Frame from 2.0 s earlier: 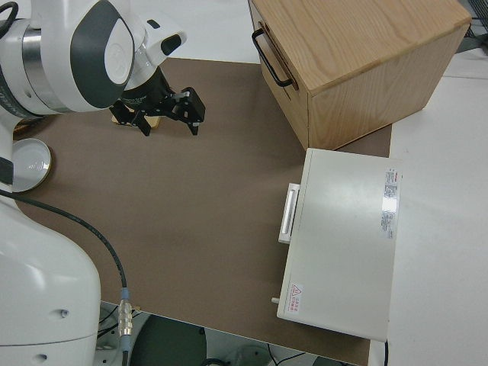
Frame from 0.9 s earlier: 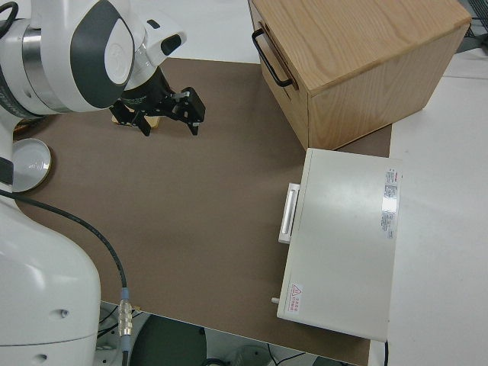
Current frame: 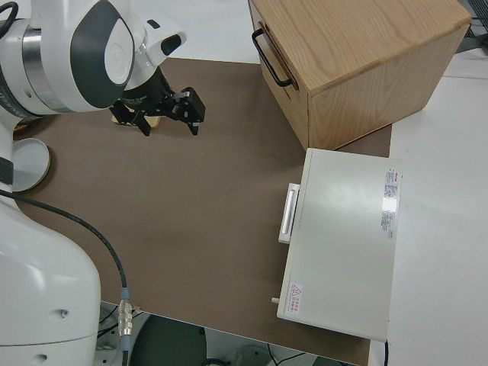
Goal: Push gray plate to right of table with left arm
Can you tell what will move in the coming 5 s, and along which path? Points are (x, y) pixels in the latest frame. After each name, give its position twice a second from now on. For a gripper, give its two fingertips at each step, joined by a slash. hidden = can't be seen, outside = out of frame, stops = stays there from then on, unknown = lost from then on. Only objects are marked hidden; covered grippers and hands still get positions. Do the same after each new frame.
gray plate: (22, 165) (22, 166) (22, 167) (43, 170) (64, 174) (85, 178) (107, 185) (128, 192) (135, 194) (139, 195) (142, 196)
left gripper: (2, 165)/(1, 169) (2, 166)/(1, 170) (2, 167)/(1, 171) (23, 170)/(21, 174) (44, 173)/(42, 177) (64, 177)/(63, 182) (85, 186)/(83, 191) (105, 196)/(103, 200) (112, 196)/(102, 201) (116, 194)/(95, 200) (119, 192)/(88, 199)

